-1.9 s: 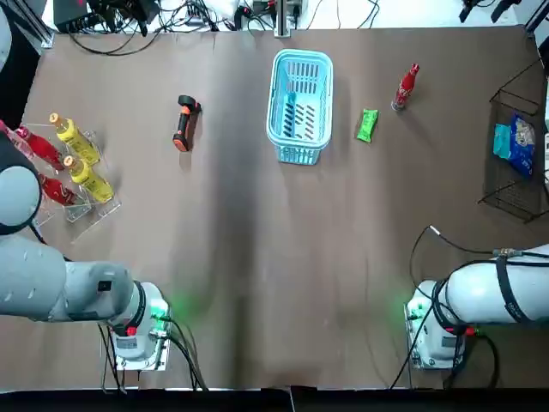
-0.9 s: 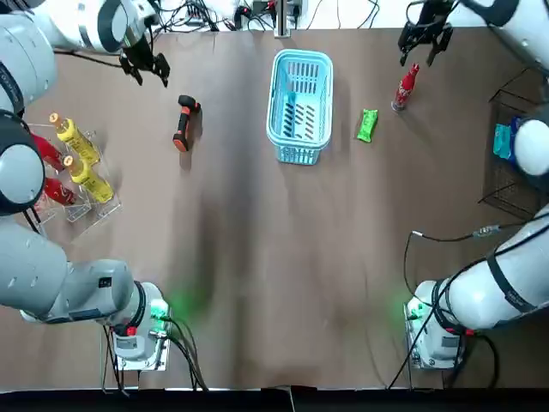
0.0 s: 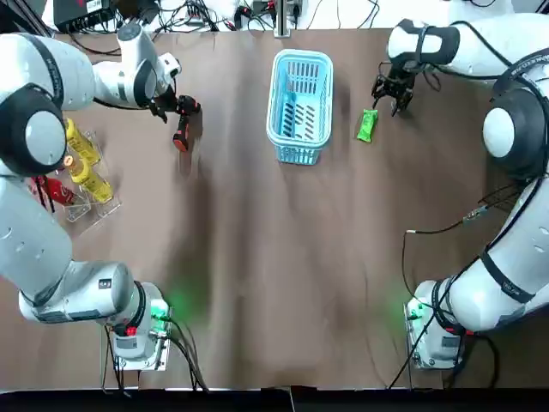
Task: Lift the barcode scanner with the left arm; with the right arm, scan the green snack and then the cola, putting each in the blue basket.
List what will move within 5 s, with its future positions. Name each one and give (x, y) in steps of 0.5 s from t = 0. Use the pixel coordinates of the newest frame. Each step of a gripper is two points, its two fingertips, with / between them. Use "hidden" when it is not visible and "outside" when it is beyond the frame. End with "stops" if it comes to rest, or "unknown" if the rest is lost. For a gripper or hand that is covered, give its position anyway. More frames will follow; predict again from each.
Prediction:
black and orange barcode scanner: (185, 122) (185, 122) (185, 122) (184, 121) (183, 119) (180, 105) (191, 81) (218, 46) (249, 28) (265, 24) (273, 25)
green snack packet: (367, 125) (367, 125) (367, 125) (366, 126) (365, 126) (364, 91) (371, 57) (353, 44) (325, 40) (307, 46) (301, 47)
left gripper: (166, 123)/(188, 120) (170, 130)/(192, 128) (173, 131)/(195, 130) (173, 129)/(191, 129) (172, 127)/(188, 127) (170, 115)/(188, 115) (178, 92)/(199, 91) (206, 63)/(227, 55) (238, 56)/(258, 42) (255, 54)/(275, 39) (262, 54)/(282, 39)
right gripper: (373, 108)/(393, 116) (369, 115)/(383, 122) (365, 124)/(376, 130) (365, 123)/(372, 129) (365, 122)/(369, 127) (364, 88)/(368, 94) (371, 55)/(375, 60) (355, 42)/(358, 47) (328, 37)/(330, 42) (309, 43)/(312, 48) (304, 45)/(306, 50)

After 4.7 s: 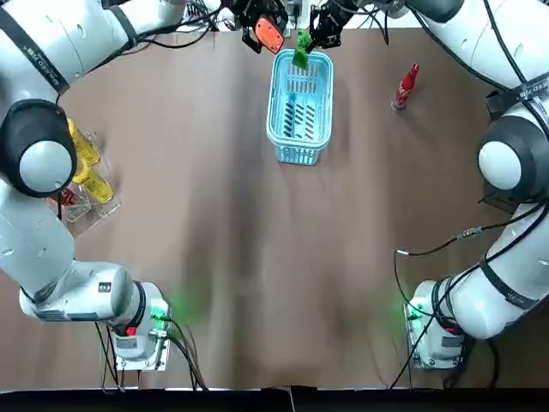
black and orange barcode scanner: (269, 23) (274, 25) (278, 27) (270, 27) (244, 23) (237, 22) (236, 23) (236, 24) (238, 28) (240, 30) (241, 32)
green snack packet: (302, 49) (300, 46) (300, 44) (300, 49) (300, 65) (300, 83) (300, 102) (300, 120) stops
left gripper: (259, 52)/(279, 38) (263, 55)/(283, 39) (267, 57)/(286, 41) (259, 57)/(279, 41) (233, 46)/(253, 34) (226, 45)/(246, 34) (225, 46)/(245, 35) (224, 48)/(244, 36) (227, 51)/(247, 40) (228, 54)/(248, 42) (229, 55)/(249, 43)
right gripper: (305, 46)/(307, 51) (303, 44)/(306, 49) (303, 42)/(305, 47) (303, 46)/(306, 52) (304, 62)/(306, 67) (314, 66)/(319, 71) (327, 66)/(336, 71) (345, 63)/(357, 67) (402, 46)/(415, 47) (410, 56)/(425, 56) (406, 70)/(421, 69)

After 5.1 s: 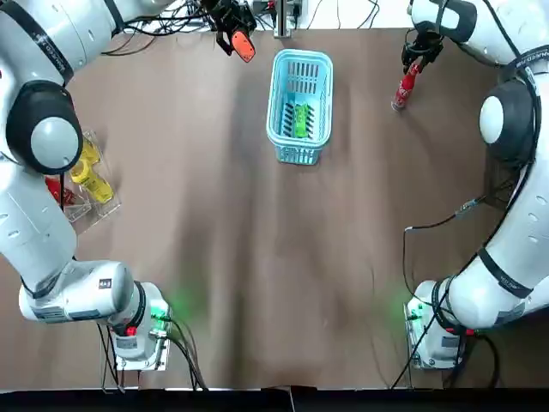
black and orange barcode scanner: (241, 33) (241, 33) (241, 33) (243, 19) (253, 14) (266, 27) (280, 44) (277, 47) (244, 45) (223, 58) (210, 75)
red cola bottle: (405, 88) (405, 88) (404, 88) (378, 76) (345, 72) (323, 70) (316, 57) (313, 54) (309, 62) (305, 81) (302, 103)
left gripper: (230, 56)/(250, 44) (230, 56)/(250, 44) (230, 56)/(250, 44) (234, 47)/(254, 32) (244, 45)/(263, 28) (254, 57)/(274, 41) (266, 72)/(287, 56) (264, 74)/(285, 58) (231, 65)/(252, 54) (211, 73)/(231, 66) (199, 87)/(218, 84)
right gripper: (405, 74)/(420, 72) (408, 74)/(418, 72) (408, 72)/(418, 70) (383, 57)/(392, 56) (352, 51)/(360, 50) (332, 47)/(340, 48) (327, 35)/(334, 36) (324, 32)/(332, 33) (318, 40)/(326, 41) (310, 63)/(319, 63) (302, 90)/(311, 90)

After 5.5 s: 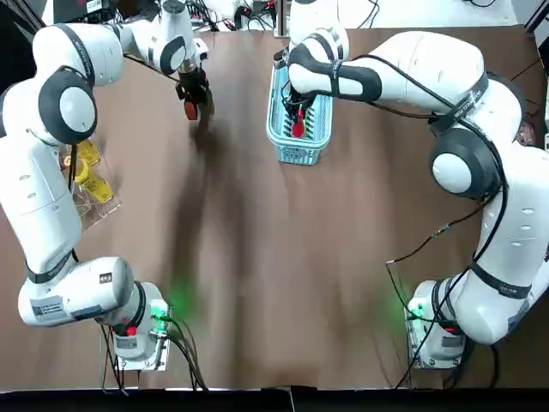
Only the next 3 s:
left gripper: (186, 103)/(204, 102) (185, 101)/(205, 99) (183, 99)/(206, 96) (172, 81)/(197, 82) (154, 54)/(181, 60) (139, 40)/(167, 42) (123, 29)/(152, 31)
right gripper: (293, 119)/(303, 118) (291, 113)/(307, 110) (288, 106)/(311, 101) (323, 83)/(349, 79) (383, 50)/(410, 46) (401, 36)/(429, 33) (425, 31)/(455, 26)

